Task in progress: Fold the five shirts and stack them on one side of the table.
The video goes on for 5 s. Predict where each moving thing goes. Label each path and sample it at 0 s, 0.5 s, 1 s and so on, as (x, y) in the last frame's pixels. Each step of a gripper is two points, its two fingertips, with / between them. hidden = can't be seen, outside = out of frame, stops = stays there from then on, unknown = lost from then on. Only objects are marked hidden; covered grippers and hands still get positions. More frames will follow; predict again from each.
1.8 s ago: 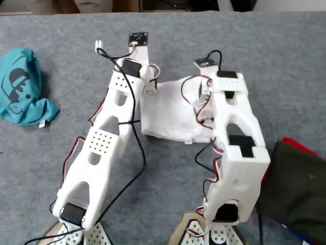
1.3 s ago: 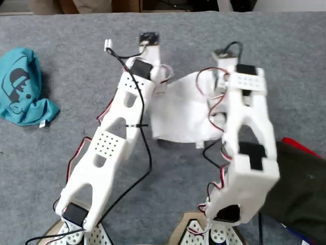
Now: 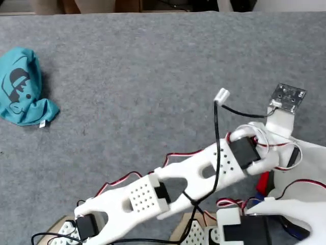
folded white shirt: (312, 183) (319, 195) (320, 197) (320, 197) (320, 199) stops
teal printed shirt: (22, 90) (22, 90) (22, 90) (22, 90) (22, 90) (22, 90) (22, 90) (22, 90) (23, 90) (25, 90) (54, 88)
left gripper: (278, 164)/(286, 167) (275, 159)/(284, 162) (251, 138)/(260, 140) (232, 120)/(240, 122) (229, 118)/(238, 119) (215, 108)/(223, 110) (164, 82)/(173, 84) (60, 64)/(68, 61) (3, 94)/(7, 85) (19, 94)/(31, 86) (78, 86)/(85, 84)
right gripper: outside outside outside outside outside outside outside (280, 124)/(289, 123) (208, 103)/(217, 99) (202, 98)/(211, 94) (220, 97)/(229, 94)

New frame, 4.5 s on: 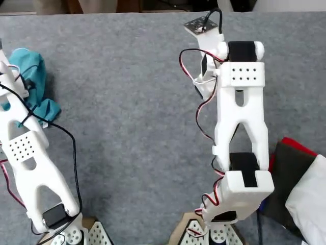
teal printed shirt: (25, 90) (54, 88) (91, 104) (118, 130) (125, 140) (125, 140) (125, 140) (126, 138) (132, 136) (140, 133) (149, 130)
left gripper: (19, 94)/(31, 86) (78, 86)/(85, 84) (126, 108)/(131, 108) (128, 132)/(144, 132) (70, 125)/(98, 120) (42, 143)/(69, 134) (35, 158)/(60, 148) (34, 160)/(58, 151) (51, 161)/(74, 154) (79, 161)/(102, 159) (107, 162)/(129, 164)
right gripper: (202, 98)/(211, 94) (220, 97)/(229, 94) (235, 98)/(244, 95) (240, 99)/(249, 96) (228, 99)/(237, 96) (161, 110)/(170, 105) (120, 126)/(128, 121) (138, 116)/(144, 112) (165, 109)/(170, 106) (189, 109)/(194, 106) (213, 109)/(218, 106)

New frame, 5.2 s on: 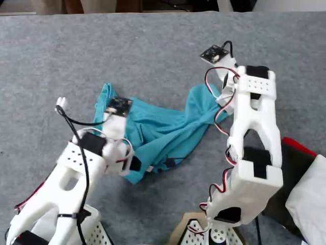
teal printed shirt: (153, 129) (153, 129) (155, 128) (159, 126) (162, 97) (159, 105) (148, 100) (138, 94) (141, 99) (141, 101) (141, 102)
left gripper: (118, 162)/(140, 166) (125, 170)/(137, 173) (128, 167)/(134, 170) (120, 123)/(125, 124) (87, 78)/(95, 81) (34, 63)/(45, 74) (39, 52)/(48, 59) (56, 47)/(63, 48) (63, 59)/(71, 58) (61, 55)/(70, 54) (63, 66)/(71, 65)
right gripper: (223, 109)/(228, 106) (222, 110)/(227, 107) (222, 109)/(227, 106) (226, 95)/(232, 92) (251, 61)/(260, 57) (287, 63)/(302, 58) (238, 50)/(251, 45) (180, 40)/(188, 35) (166, 52)/(173, 47) (166, 57)/(174, 52) (181, 68)/(189, 64)

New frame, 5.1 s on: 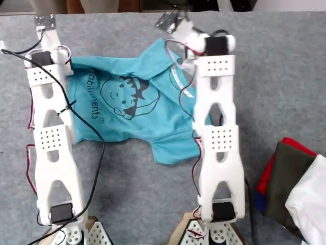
left gripper: (64, 68)/(72, 67) (70, 71)/(78, 70) (70, 71)/(78, 70) (75, 72)/(83, 72) (80, 73)/(88, 73) (80, 73)/(89, 73) (79, 74)/(87, 73) (78, 76)/(87, 75) (80, 78)/(89, 77) (85, 78)/(95, 78) (90, 78)/(100, 79)
right gripper: (184, 70)/(193, 66) (182, 95)/(190, 91) (206, 91)/(213, 87) (192, 83)/(198, 78) (178, 75)/(184, 70) (178, 64)/(184, 59) (183, 57)/(189, 53) (192, 65)/(199, 61) (199, 68)/(208, 66) (194, 66)/(204, 66) (190, 64)/(200, 65)

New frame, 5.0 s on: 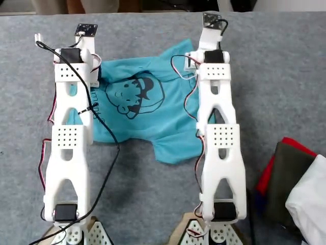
teal printed shirt: (145, 102) (145, 102) (145, 102) (145, 102) (145, 102) (145, 102) (146, 103) (147, 106) (148, 113) (149, 117) (148, 118)
left gripper: (90, 78)/(100, 79) (91, 80)/(100, 80) (91, 80)/(100, 81) (91, 80)/(100, 81) (88, 81)/(97, 82) (86, 78)/(93, 78) (79, 71)/(85, 70) (72, 71)/(78, 71) (68, 84)/(73, 85) (68, 105)/(73, 106) (62, 116)/(68, 117)
right gripper: (190, 64)/(200, 65) (190, 64)/(200, 66) (192, 65)/(202, 66) (191, 67)/(201, 67) (189, 67)/(198, 66) (195, 62)/(201, 62) (211, 54)/(217, 54) (223, 68)/(230, 68) (215, 108)/(222, 106) (213, 146)/(219, 143) (214, 156)/(220, 153)

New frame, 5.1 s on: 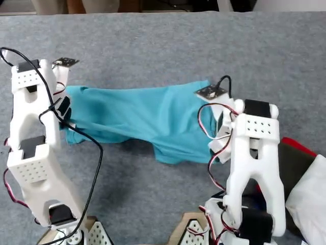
teal printed shirt: (148, 118) (148, 121) (147, 123) (146, 124) (146, 121) (146, 115) (145, 112) (145, 112) (145, 112) (145, 106) (145, 102)
left gripper: (61, 117)/(67, 119) (58, 120)/(68, 123) (54, 122)/(69, 127) (52, 96)/(65, 101) (76, 93)/(83, 92) (79, 89)/(85, 88) (76, 84)/(82, 83) (64, 74)/(74, 72) (65, 97)/(74, 95) (73, 95)/(80, 94) (78, 94)/(84, 92)
right gripper: (214, 156)/(221, 153) (213, 150)/(221, 146) (211, 144)/(221, 139) (201, 115)/(210, 111) (189, 94)/(196, 91) (196, 89)/(202, 86) (195, 82)/(201, 79) (202, 70)/(211, 65) (194, 83)/(203, 80) (193, 84)/(200, 80) (192, 84)/(198, 80)

